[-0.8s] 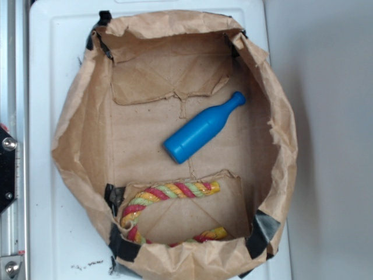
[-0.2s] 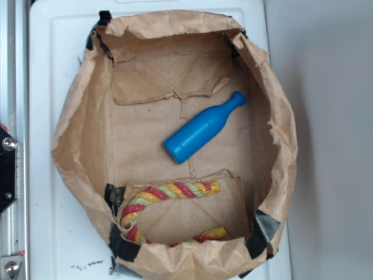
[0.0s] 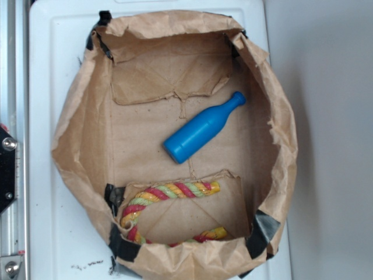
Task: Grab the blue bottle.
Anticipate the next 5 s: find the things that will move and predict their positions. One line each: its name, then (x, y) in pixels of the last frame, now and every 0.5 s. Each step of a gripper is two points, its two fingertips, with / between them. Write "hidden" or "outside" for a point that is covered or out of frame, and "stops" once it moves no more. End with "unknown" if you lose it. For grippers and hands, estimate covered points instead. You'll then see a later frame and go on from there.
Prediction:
black robot gripper: outside outside (117, 104)/(110, 207) (92, 96)/(82, 190) (92, 96)/(82, 190) (104, 91)/(109, 184) (119, 92)/(140, 181) (152, 99)/(169, 186) (180, 93)/(192, 174) (193, 97)/(205, 171) (193, 101)/(207, 170)

